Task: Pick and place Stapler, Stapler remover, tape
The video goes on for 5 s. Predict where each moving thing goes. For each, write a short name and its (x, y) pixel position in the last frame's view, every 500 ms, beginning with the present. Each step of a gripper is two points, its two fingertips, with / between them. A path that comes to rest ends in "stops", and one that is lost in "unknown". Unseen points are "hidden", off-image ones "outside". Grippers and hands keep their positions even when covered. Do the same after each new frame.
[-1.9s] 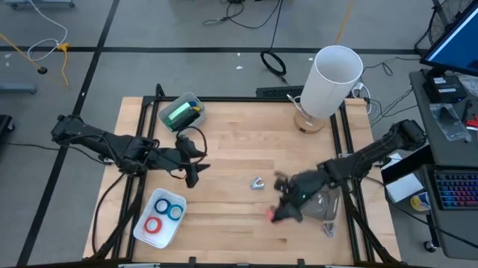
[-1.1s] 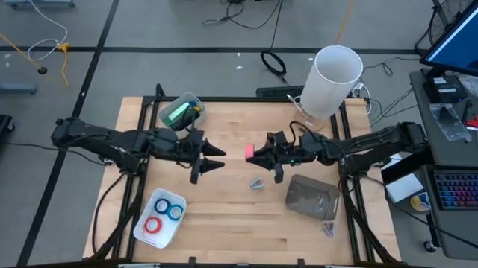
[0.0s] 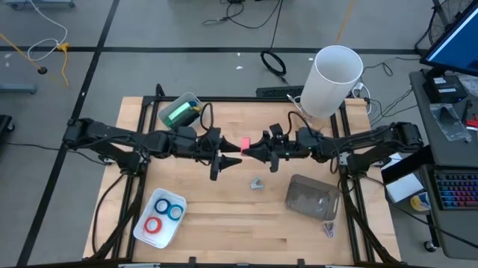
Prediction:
pink tape roll: (245, 146) (240, 149) (232, 156) (205, 176) hidden hidden hidden hidden (164, 234) stops
robot's left gripper: (243, 151)/(243, 161) (242, 154)/(242, 164) (238, 165)/(238, 167) (197, 188)/(198, 190) (165, 222)/(166, 223) (163, 223)/(164, 224) (166, 232)/(167, 233) (166, 232)/(169, 235) (166, 232)/(172, 236) (184, 206)/(187, 208) (204, 174)/(205, 179)
robot's right gripper: (242, 149)/(242, 148) (237, 150)/(236, 150) (238, 160)/(236, 157) (245, 178)/(242, 175) (243, 168)/(241, 165) (242, 166)/(240, 163) (241, 163)/(239, 160) (241, 163)/(239, 160) (241, 163)/(239, 161) (248, 177)/(246, 176) (258, 202)/(255, 201)

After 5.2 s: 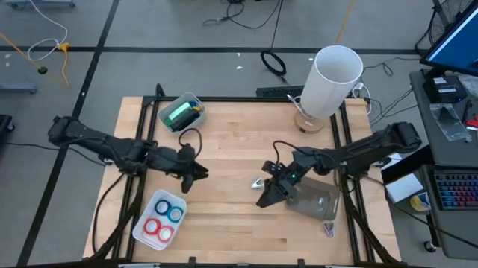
robot's left gripper: (209, 171)/(209, 176) (218, 168)/(218, 173) (225, 168)/(224, 172) (225, 162)/(225, 167) stops
robot's right gripper: (260, 206)/(257, 205) (281, 209)/(282, 208) (303, 224)/(308, 226) (316, 234)/(324, 236) (317, 236)/(324, 236) (317, 237)/(324, 236) (331, 245)/(339, 244) (333, 247)/(342, 245) (335, 241)/(344, 239) (335, 237)/(344, 234) (333, 243)/(341, 238)

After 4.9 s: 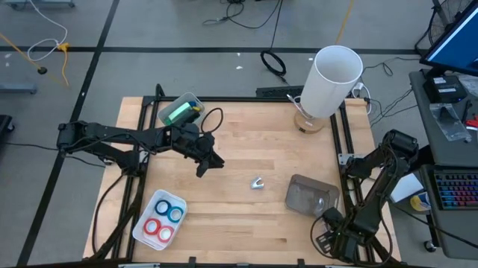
robot's right gripper: (333, 243)/(342, 238) (330, 246)/(339, 242) (329, 248)/(338, 245) (323, 245)/(331, 242) (320, 247)/(327, 243) (329, 243)/(338, 240) (332, 236)/(341, 234) (331, 233)/(341, 231) (331, 235)/(340, 233) (330, 231)/(339, 229) (330, 244)/(339, 241)

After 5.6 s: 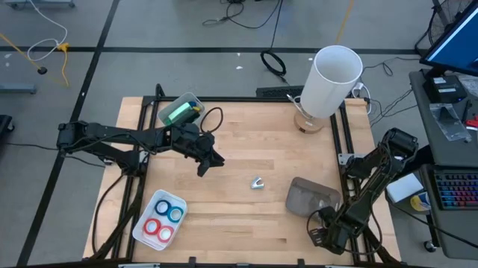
robot's left gripper: (225, 160)/(225, 165) (225, 161)/(225, 164) (225, 161)/(225, 165) (225, 161)/(225, 164) (225, 161)/(225, 165) (227, 164)/(227, 169) (225, 177)/(224, 181) (220, 183)/(219, 188) (223, 173)/(223, 178) (226, 163)/(226, 168) (227, 162)/(228, 167)
robot's right gripper: (329, 241)/(337, 239) (328, 230)/(337, 228) (330, 229)/(335, 227) (331, 234)/(333, 233) (334, 243)/(335, 242) (291, 228)/(292, 227) (252, 197)/(253, 196) (277, 185)/(278, 184) (309, 187)/(311, 187) (313, 194)/(315, 194) (311, 198)/(314, 197)

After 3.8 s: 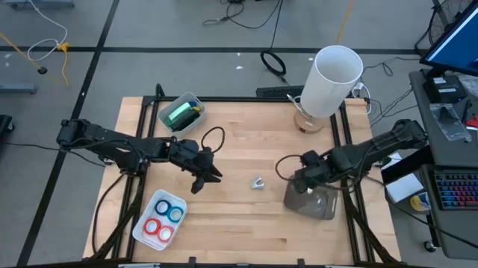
light blue staple remover: (257, 184) (257, 184) (257, 184) (257, 184) (257, 184) (257, 184) (257, 184) (257, 184) (260, 180) (268, 171) (278, 165)
robot's left gripper: (223, 177)/(222, 182) (225, 166)/(225, 171) (226, 162)/(227, 167) (231, 161)/(231, 166) (248, 169)/(247, 174) (259, 170)/(259, 175) (257, 173)/(259, 181) (256, 174)/(259, 179) (258, 174)/(258, 174) (268, 167)/(268, 167) (282, 159)/(282, 159)
robot's right gripper: (308, 181)/(309, 181) (314, 192)/(315, 191) (311, 198)/(314, 197) (302, 195)/(305, 194) (290, 172)/(292, 171) (296, 159)/(297, 158) (303, 157)/(303, 155) (304, 156)/(304, 154) (303, 156)/(304, 154) (303, 166)/(303, 164) (297, 171)/(297, 168)

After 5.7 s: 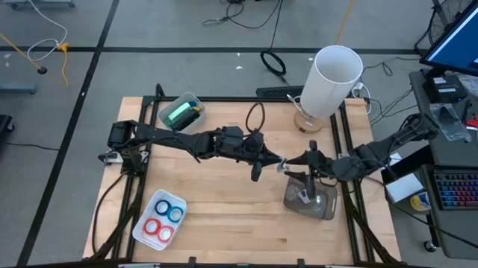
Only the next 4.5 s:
light blue staple remover: (282, 165) (282, 163) (282, 161) (282, 160) hidden hidden hidden hidden hidden (315, 202)
robot's left gripper: (282, 158)/(282, 158) (282, 158)/(282, 158) (282, 157)/(282, 157) (280, 149)/(282, 155) (264, 148)/(268, 155) (261, 142)/(266, 149) (262, 143)/(266, 150) (261, 143)/(266, 150) (250, 137)/(254, 145) (231, 140)/(235, 149)
robot's right gripper: (284, 172)/(285, 163) (284, 169)/(285, 162) (285, 166)/(285, 166) (286, 166)/(286, 166) (316, 192)/(316, 192) (325, 202)/(325, 202) (324, 202)/(324, 202) (319, 206)/(321, 203) (315, 197)/(316, 193) (313, 181)/(313, 177)

